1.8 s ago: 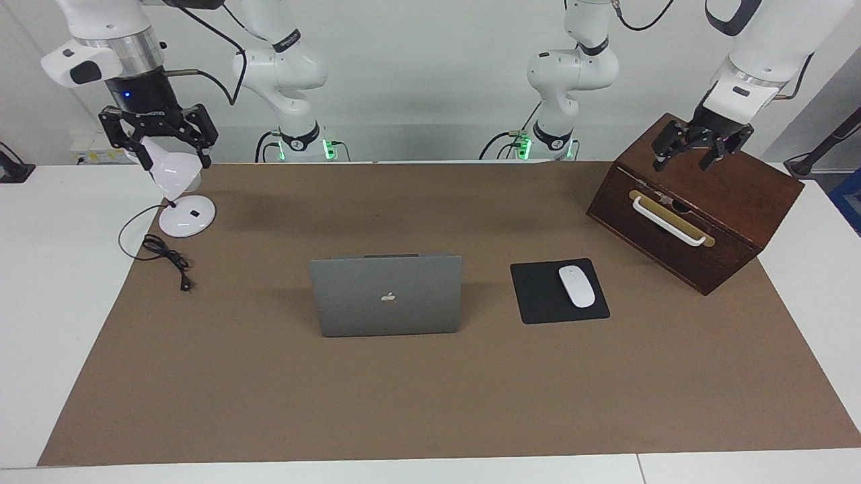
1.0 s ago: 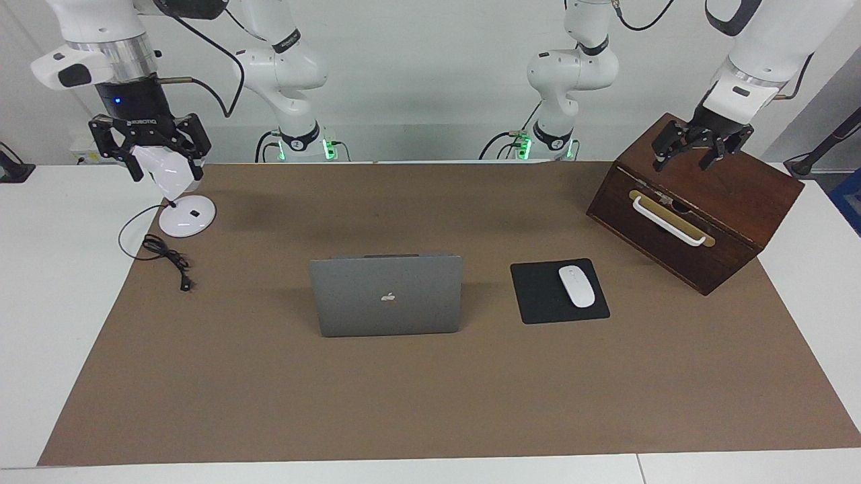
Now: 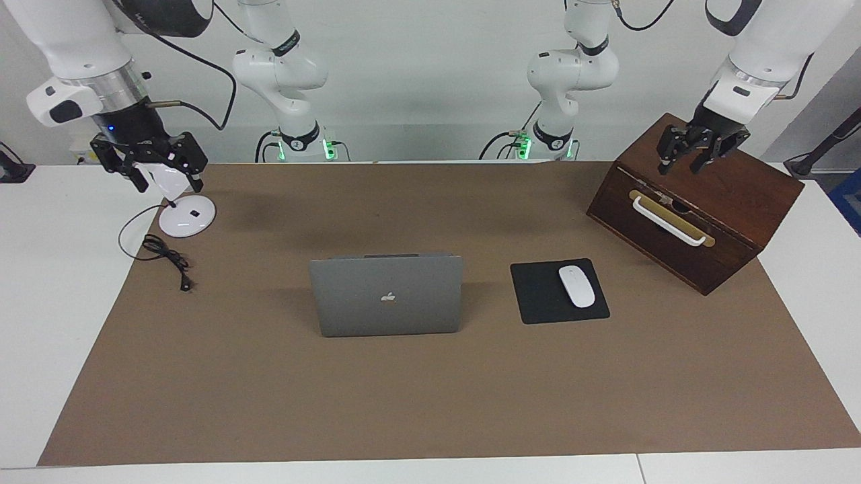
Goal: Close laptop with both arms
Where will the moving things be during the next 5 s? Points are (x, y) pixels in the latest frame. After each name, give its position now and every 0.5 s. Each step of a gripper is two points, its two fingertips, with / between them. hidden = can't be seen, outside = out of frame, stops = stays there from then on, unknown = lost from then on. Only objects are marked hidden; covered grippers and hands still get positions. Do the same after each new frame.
robot's left gripper: (664, 170)/(694, 169) (679, 173)/(679, 173) (675, 182)/(676, 182) (647, 213)/(647, 213) (591, 220)/(591, 220) (540, 222)/(540, 222) (496, 232)/(497, 232) (477, 237)/(477, 237) (462, 252)/(462, 252) (449, 264)/(450, 264) (447, 272)/(448, 272)
robot's right gripper: (146, 189)/(197, 190) (143, 232)/(196, 232) (151, 304)/(184, 304) (202, 339)/(202, 339) (284, 328)/(284, 328) (367, 300)/(367, 300) (391, 290)/(392, 290) (374, 296)/(375, 296) (374, 294)/(375, 294) (369, 295)/(369, 295) (376, 288)/(377, 288)

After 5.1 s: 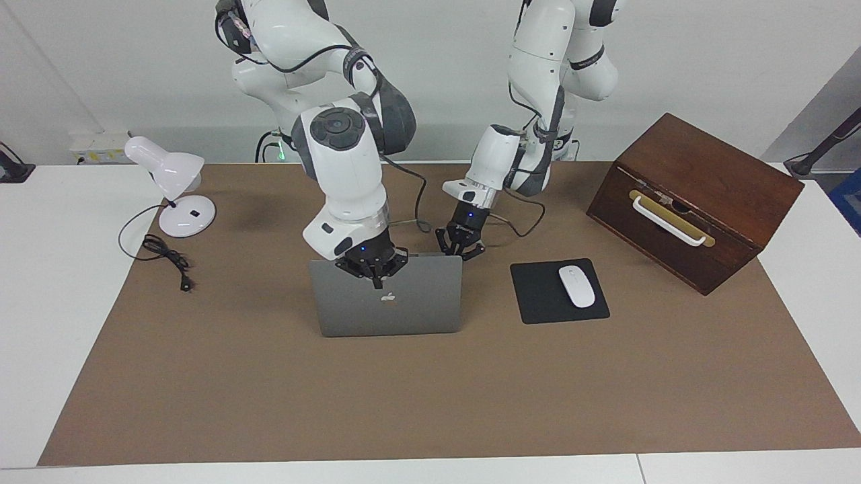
robot's right gripper: (378, 286)/(379, 286) (379, 278)/(379, 278) (373, 276)/(374, 276) (374, 271)/(374, 271) (377, 268)/(377, 268) (377, 270)/(377, 270) (379, 275)/(379, 275) (381, 279)/(381, 279) (387, 274)/(387, 274) (334, 265)/(335, 265) (243, 265)/(277, 267)

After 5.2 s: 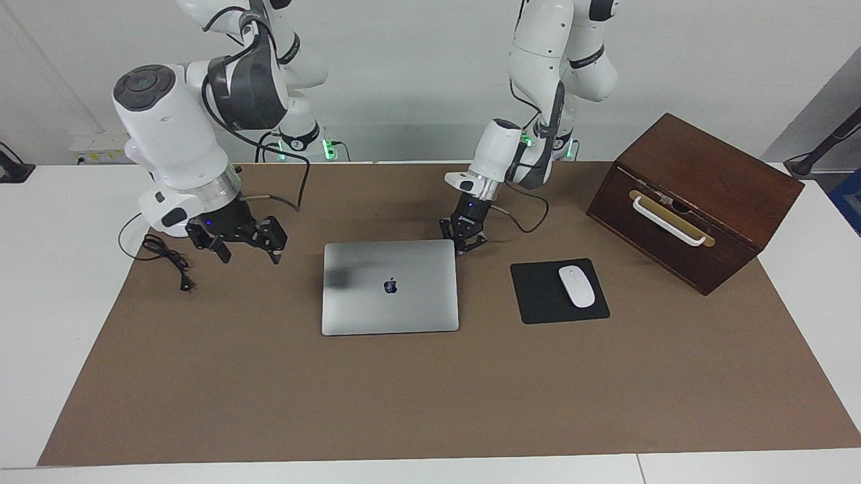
robot's left gripper: (451, 263)/(451, 263) (463, 245)/(464, 245) (499, 192)/(500, 192) (550, 160)/(551, 160) (602, 150)/(627, 152) (638, 140)/(682, 139) (662, 154)/(706, 151) (651, 177)/(694, 173) (649, 181)/(691, 178) (650, 186)/(692, 184) (655, 175)/(698, 172)
robot's right gripper: (229, 260)/(274, 261) (208, 223)/(259, 225) (198, 212)/(248, 214) (184, 192)/(233, 194) (177, 189)/(229, 186) (171, 187)/(224, 184) (166, 185)/(218, 183) stops

